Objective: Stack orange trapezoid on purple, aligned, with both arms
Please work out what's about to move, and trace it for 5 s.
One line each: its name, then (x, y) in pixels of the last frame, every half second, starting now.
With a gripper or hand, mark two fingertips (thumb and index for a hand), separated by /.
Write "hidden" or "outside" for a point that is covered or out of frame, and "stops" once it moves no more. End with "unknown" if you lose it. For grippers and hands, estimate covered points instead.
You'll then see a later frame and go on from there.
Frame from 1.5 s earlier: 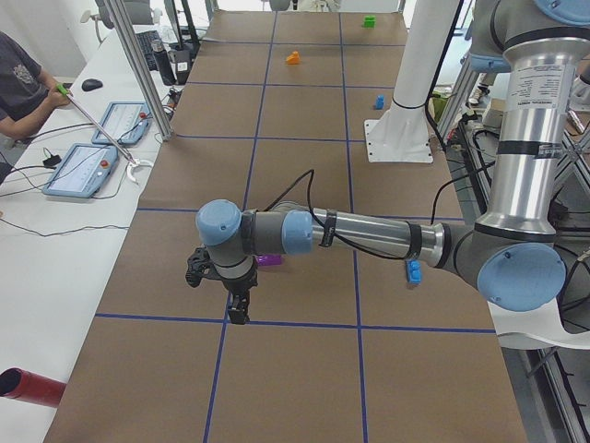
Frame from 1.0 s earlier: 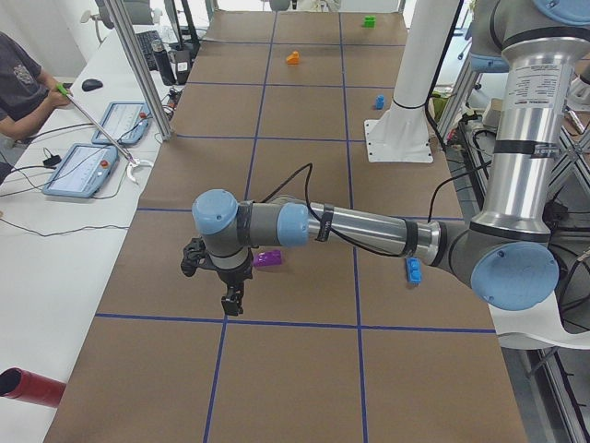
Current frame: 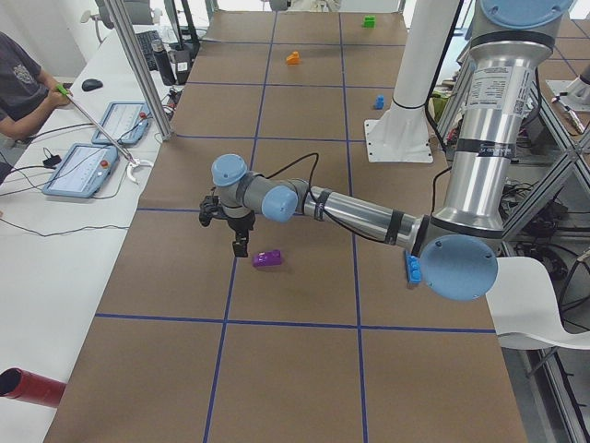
purple trapezoid block: (267, 258) (267, 258) (267, 258) (267, 257) (264, 240) (258, 204) (252, 167) (252, 141) (261, 132) (264, 132) (270, 132)
robot's left gripper: (244, 256)/(250, 231) (264, 263)/(264, 240) (271, 268)/(271, 246) (273, 268)/(274, 254) (272, 243)/(273, 235) (262, 214)/(265, 206) (250, 170)/(255, 165) (253, 144)/(258, 140) (262, 139)/(268, 135) (269, 139)/(274, 136) (271, 138)/(276, 135)

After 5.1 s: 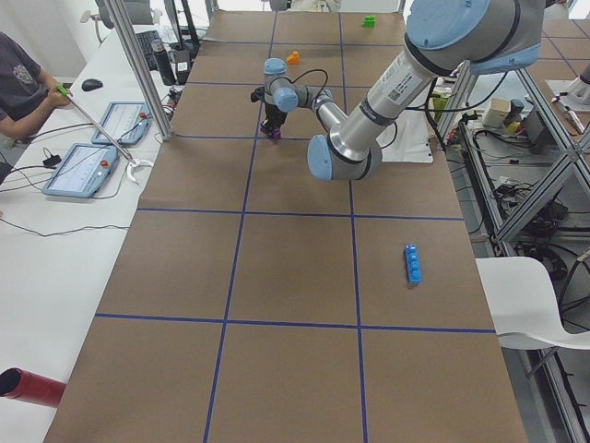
robot's left gripper: (271, 138)/(277, 135) (271, 139)/(277, 135) (266, 139)/(278, 133) (262, 129)/(274, 119) (251, 116)/(262, 103) (245, 115)/(256, 102) (245, 118)/(255, 104) stops
robot's right gripper: (287, 8)/(288, 3) (287, 8)/(288, 3) (287, 8)/(288, 3) (287, 7)/(288, 2) (287, 14)/(287, 8) (292, 36)/(291, 29) (295, 51)/(295, 43) (293, 60)/(293, 52) (292, 63)/(292, 55) stops

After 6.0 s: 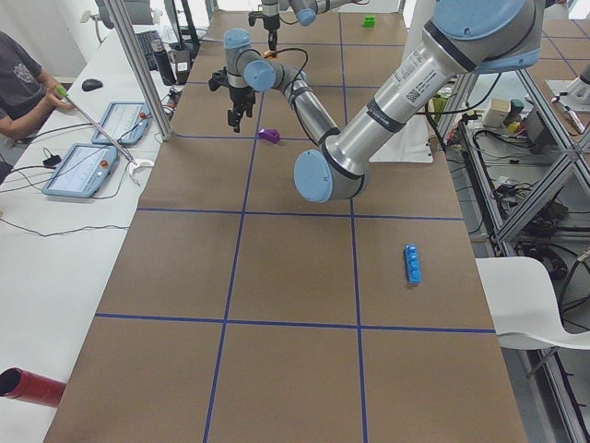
orange trapezoid block: (271, 54) (267, 79) (264, 103) (269, 117) (272, 123) stops
black bottle: (163, 64) (163, 64) (163, 64) (163, 64) (163, 64) (136, 53) (97, 54) (60, 73) (38, 85) (44, 86) (49, 87)
human hand on the left: (66, 101)/(73, 108) outside outside outside outside outside outside outside (32, 95)/(46, 97) (43, 99)/(54, 100) (49, 102)/(59, 102)
human hand on the right: (55, 90)/(62, 96) (56, 90)/(62, 96) (58, 88)/(63, 95) (65, 73)/(71, 80) (122, 60)/(130, 60) (124, 47)/(133, 43) (86, 49)/(94, 47) (51, 64)/(59, 68) (31, 73)/(39, 81) (39, 72)/(48, 79) (45, 71)/(53, 77)
robot's left gripper: (238, 132)/(249, 118) (215, 178)/(231, 162) (202, 224)/(223, 205) (204, 233)/(224, 214) stops
robot's right gripper: (274, 57)/(274, 54) (265, 81)/(267, 78) (263, 109)/(268, 105) (266, 123)/(272, 119) (269, 128)/(274, 124) (270, 129)/(275, 125) (270, 129)/(276, 125) stops

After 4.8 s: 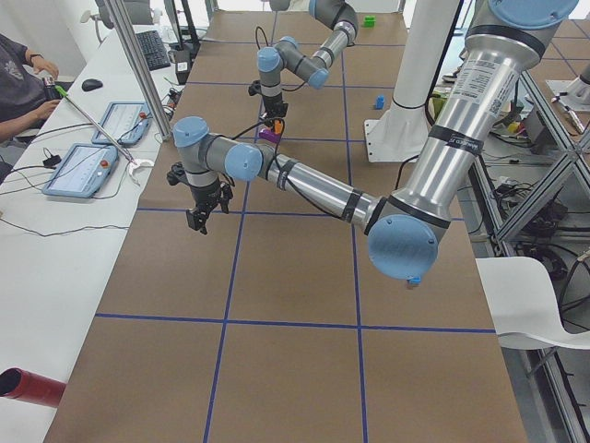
robot's left gripper: (205, 233)/(225, 214) (205, 233)/(225, 214) (205, 232)/(225, 214) (205, 232)/(225, 213) (205, 232)/(225, 213) (205, 234)/(225, 215) (205, 259)/(226, 238) (216, 287)/(235, 260) (226, 305)/(243, 275) (229, 315)/(245, 284) (233, 324)/(248, 292)
robot's right gripper: (272, 132)/(278, 128) (271, 134)/(277, 130) (272, 134)/(278, 131) (272, 135)/(278, 130) (266, 133)/(280, 123) (264, 111)/(278, 101) (262, 71)/(269, 60) (263, 36)/(264, 26) (274, 16)/(272, 8) (282, 10)/(281, 2) (288, 10)/(288, 2)

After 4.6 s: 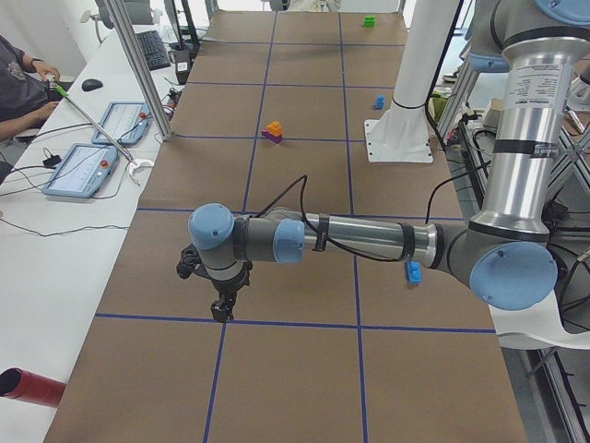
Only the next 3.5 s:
black bottle: (51, 87) (50, 87) (49, 87) (48, 87) (46, 88) (70, 82) (110, 71) (149, 60)
human hand on the right: (46, 75)/(54, 79) (42, 74)/(51, 79) (39, 72)/(48, 78) (35, 71)/(44, 78) (38, 75)/(46, 80) (63, 70)/(72, 72) (101, 59)/(111, 58) (140, 48)/(150, 44)
robot's left gripper: (230, 317)/(246, 286) (234, 327)/(249, 295) (235, 331)/(250, 299) (235, 331)/(250, 299) (235, 330)/(249, 298) (236, 331)/(249, 299) (238, 330)/(245, 297) (238, 330)/(245, 297)

